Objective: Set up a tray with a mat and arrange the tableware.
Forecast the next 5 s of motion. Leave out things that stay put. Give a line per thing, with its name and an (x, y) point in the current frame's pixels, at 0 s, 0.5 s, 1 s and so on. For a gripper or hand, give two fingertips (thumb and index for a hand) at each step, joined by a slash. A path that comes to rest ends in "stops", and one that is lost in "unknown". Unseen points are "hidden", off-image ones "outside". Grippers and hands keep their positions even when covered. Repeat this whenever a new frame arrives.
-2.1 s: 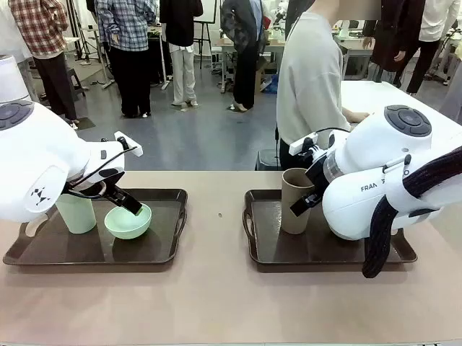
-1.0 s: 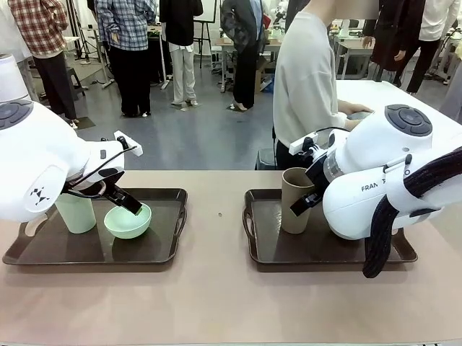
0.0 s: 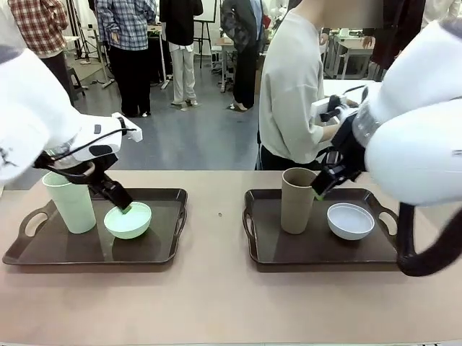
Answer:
light blue cloth mat: hidden (364, 128) (345, 129) (313, 131) (274, 130) (211, 121) (165, 119) (137, 132) (128, 145) (119, 149) (115, 150)
hand on the left: (352, 125)/(359, 130) (357, 122)/(361, 129) (337, 120)/(339, 128) (300, 118)/(299, 126) (258, 115)/(254, 123) (200, 106)/(194, 111) (160, 104)/(153, 105) (131, 114)/(125, 115) (114, 126)/(106, 126) (101, 131)/(90, 134) (96, 133)/(85, 135)
hand on the right: (347, 107)/(359, 107) (349, 110)/(362, 114) (339, 114)/(349, 118) (319, 117)/(328, 122) (291, 118)/(297, 124) (230, 111)/(232, 120) (184, 116)/(184, 123) (157, 130)/(158, 138) (154, 140)/(157, 148) (150, 142)/(155, 149) (147, 141)/(152, 148)
robot's left gripper: (127, 210)/(101, 192) (90, 213)/(60, 194) (89, 212)/(58, 194) (51, 198)/(20, 195) outside outside outside stops
robot's right gripper: (349, 180)/(318, 196) (387, 197)/(348, 214) (388, 198)/(348, 214) (419, 189)/(390, 181) outside outside outside stops

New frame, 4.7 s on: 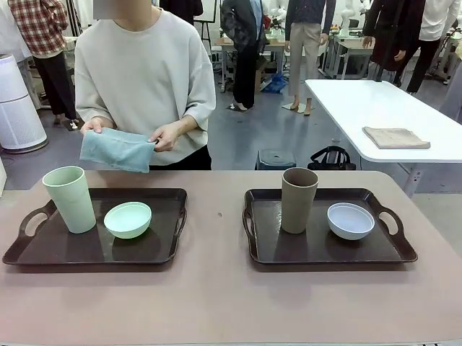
light blue cloth mat: (117, 149) (113, 151) (117, 147) (127, 137) (137, 127) (144, 121) (140, 133) (144, 141) (147, 146) (148, 147) (150, 149)
hand on the left: (98, 132)/(87, 134) (94, 134)/(83, 136) (99, 128)/(88, 129) (114, 118)/(109, 117) (130, 108)/(130, 106) (138, 102)/(143, 99) (128, 109)/(131, 115) (136, 116)/(139, 113) (134, 120)/(139, 111) (133, 122)/(138, 114) (134, 124)/(138, 117)
hand on the right: (149, 141)/(154, 149) (145, 141)/(150, 148) (152, 143)/(155, 150) (155, 134)/(150, 144) (158, 124)/(145, 139) (162, 117)/(139, 136) (156, 112)/(148, 123) (149, 111)/(146, 124) (147, 114)/(146, 123) (147, 116)/(148, 124) (145, 117)/(150, 125)
robot's left gripper: outside outside outside outside outside outside (4, 149)/outside (3, 149)/outside (4, 141)/outside (4, 161)/(21, 148) outside/(19, 141)
robot's right gripper: outside outside outside outside outside (373, 145)/(347, 117) (313, 171)/(274, 157) (313, 166)/(274, 151) (288, 174)/(248, 167) (224, 174)/(188, 176) (195, 173)/(158, 175)

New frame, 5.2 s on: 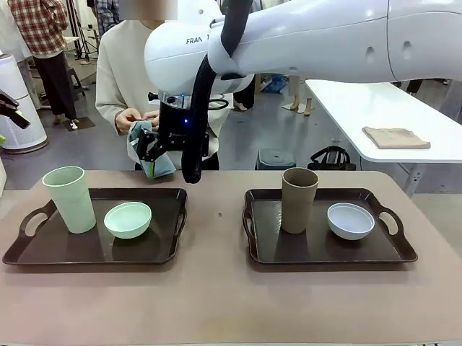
light blue cloth mat: (151, 150) (151, 151) (150, 151) (139, 131) (136, 116) (139, 112) hidden hidden hidden hidden hidden
hand on the left: (134, 125)/(140, 118) (136, 125)/(144, 120) (134, 125)/(140, 120) (122, 104)/(126, 109) (119, 87)/(123, 93) (126, 89)/(131, 93) (134, 103)/(140, 103) (135, 108)/(142, 107) (136, 111)/(142, 109) stops
hand on the right: (144, 117)/(150, 125) (147, 118)/(152, 125) (149, 119)/(152, 127) (148, 120)/(143, 131) (150, 114)/(139, 126) (152, 108)/(144, 119) (156, 107)/(152, 117) (156, 107)/(153, 118) (155, 108)/(153, 119) stops
robot's left gripper: (5, 143)/(29, 128) outside/(24, 137) (1, 162)/(25, 146) (11, 186)/(33, 169) (10, 194)/(33, 179) (14, 193)/(36, 178) (34, 195)/(53, 178) (44, 203)/(62, 186) (54, 207)/(73, 191) (62, 210)/(81, 194) (70, 216)/(91, 199)
robot's right gripper: (189, 173)/(152, 175) (189, 172)/(153, 175) (180, 183)/(143, 188) (173, 195)/(138, 200) (170, 199)/(135, 203) (174, 201)/(139, 202) (169, 211)/(136, 210) (168, 216)/(135, 214) (167, 218)/(134, 217) stops

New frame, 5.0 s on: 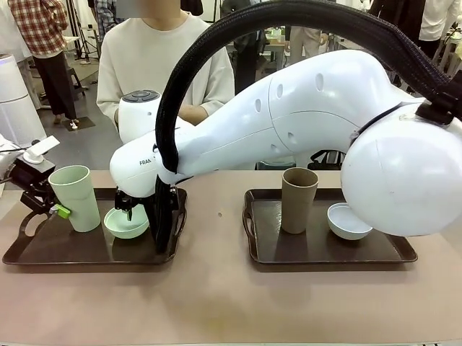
light green cup: (76, 198) (77, 200) (75, 199) (72, 198) (51, 175) (22, 141) (16, 141) stops
light green bowl: (128, 220) (128, 220) (127, 218) (126, 217) (119, 194) (109, 164) stops
light blue cloth mat: hidden hidden hidden (139, 125) (132, 118) (126, 113) (112, 136) (104, 197) (96, 229) (94, 241) (94, 239)
hand on the left: (134, 114)/(140, 111) (128, 108)/(133, 110) (102, 96)/(105, 99) (75, 84)/(76, 87) (63, 67)/(66, 71) (56, 53)/(60, 57) (31, 94)/(35, 99) (18, 187)/(18, 195) (10, 205)/(5, 221) (29, 201)/(23, 216) (60, 184)/(52, 194)
hand on the right: (153, 110)/(152, 120) (153, 109)/(152, 118) (176, 98)/(174, 105) (199, 87)/(195, 92) outside outside outside (172, 189)/(171, 199) (167, 227)/(172, 244) (180, 217)/(186, 231) (196, 186)/(200, 196)
robot's left gripper: (70, 216)/(91, 199) (80, 218)/(94, 207) (78, 218)/(94, 206) (84, 212)/(85, 212) (55, 193)/(75, 179) (18, 164)/(41, 145) (13, 165)/(37, 146) stops
robot's right gripper: (165, 220)/(132, 219) (158, 220)/(133, 219) (152, 222)/(139, 222) (149, 218)/(147, 218) (145, 191)/(143, 191) (139, 166)/(137, 166) stops

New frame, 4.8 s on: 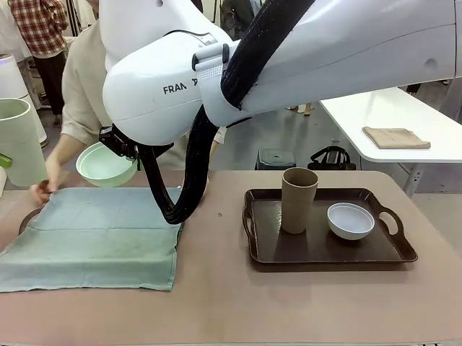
light green cup: (17, 141) (17, 141) (17, 141) (21, 146) (37, 156) (48, 167) (52, 173) (60, 180) (70, 190) (76, 197) (77, 197)
light green bowl: (107, 164) (107, 164) (107, 164) (111, 165) (126, 171) (132, 187) (132, 199) (131, 205) (130, 211) (129, 214) (130, 215)
hand on the left: (53, 189)/(43, 201) (71, 177)/(65, 184) outside outside (126, 169)/(121, 177) (135, 170)/(130, 178) outside outside outside (283, 164)/(288, 169) (330, 154)/(336, 159)
hand on the right: (192, 191)/(196, 204) (201, 178)/(206, 184) (214, 174)/(219, 180) (223, 170)/(228, 178) (222, 171)/(228, 178) (226, 171)/(231, 178) (239, 169)/(245, 176) outside outside outside outside
robot's left gripper: (13, 165)/(37, 146) (13, 165)/(37, 146) (13, 165)/(37, 146) (13, 166)/(37, 147) (41, 179)/(61, 162) (52, 188)/(71, 172) (53, 191)/(72, 175) (65, 199)/(84, 183) (73, 212)/(91, 194) (77, 217)/(95, 199) (75, 216)/(94, 197)
robot's right gripper: (138, 167)/(136, 167) (138, 167)/(136, 167) (138, 167)/(136, 167) (139, 167)/(137, 167) (155, 174)/(153, 174) (155, 196)/(153, 196) (155, 200)/(154, 200) (154, 216)/(153, 216) (152, 217)/(151, 217) (152, 217)/(150, 217) (162, 219)/(141, 217)

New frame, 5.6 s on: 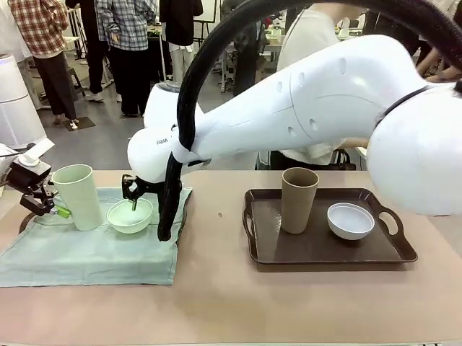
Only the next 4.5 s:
beige cloth mat: hidden (396, 138) (396, 137) (394, 133) (386, 128) (353, 133) (311, 137) (305, 143) (301, 148) (304, 149)
hand on the left: (386, 141)/(394, 147) (399, 138)/(405, 145) (399, 133)/(405, 144) (392, 126)/(398, 138) (375, 121)/(379, 129) (332, 121)/(333, 129) (288, 128)/(285, 135) (280, 130)/(277, 137) (274, 131)/(271, 139) (278, 131)/(274, 140)
hand on the right: outside (369, 126)/(382, 126) (375, 123)/(392, 124) (381, 120)/(398, 123) (379, 114)/(393, 115) (360, 120)/(370, 119) (327, 124)/(337, 123) (327, 130)/(336, 131) (327, 136)/(336, 137) (329, 136)/(338, 138)
robot's left gripper: (72, 216)/(90, 197) (32, 220)/(55, 204) (9, 192)/(22, 174) (32, 179)/(26, 162) (74, 172)/(61, 164) (68, 176)/(55, 166) (68, 176)/(55, 166) (70, 178)/(55, 167) (94, 181)/(70, 169) (103, 179)/(77, 167)
robot's right gripper: (158, 212)/(136, 210) (174, 203)/(142, 202) (204, 195)/(166, 196) (234, 189)/(192, 190) (254, 192)/(211, 191) (251, 192)/(207, 191) (251, 192)/(208, 190) (266, 186)/(222, 187) (333, 166)/(293, 165) (380, 170)/(340, 163)

